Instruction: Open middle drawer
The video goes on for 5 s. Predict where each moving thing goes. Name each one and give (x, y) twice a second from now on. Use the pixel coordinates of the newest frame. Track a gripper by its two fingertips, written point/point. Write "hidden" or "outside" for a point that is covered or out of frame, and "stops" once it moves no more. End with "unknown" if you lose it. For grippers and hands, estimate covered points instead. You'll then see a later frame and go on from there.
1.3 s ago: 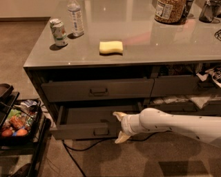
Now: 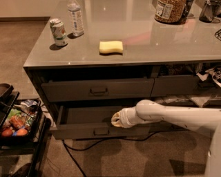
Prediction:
grey drawer with metal handle: (100, 113) (100, 113) (100, 113) (100, 113) (100, 113) (100, 114) (100, 116) (100, 118) (100, 119) (100, 122) (100, 125)
robot gripper: (112, 121)/(112, 123) (113, 119)/(113, 120) (113, 116)/(114, 118) (114, 115)/(115, 117) (116, 116)/(117, 118) (116, 118)/(117, 120) (117, 122)/(118, 123) (118, 125)/(119, 126) (119, 127)/(120, 129) (117, 130)/(118, 132) (114, 133)/(116, 135)

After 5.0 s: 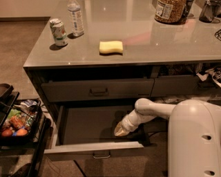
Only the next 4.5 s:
grey drawer with metal handle: (100, 125) (100, 125) (100, 126) (100, 128) (100, 131) (100, 135) (100, 138) stops
robot gripper: (114, 133)/(116, 135) (115, 138)/(116, 139) (115, 142)/(117, 143) (115, 145)/(117, 146) (115, 148)/(117, 149) (115, 155)/(117, 157) (114, 157)/(116, 159) (114, 152)/(116, 153) (115, 140)/(116, 142) (116, 129)/(116, 132)

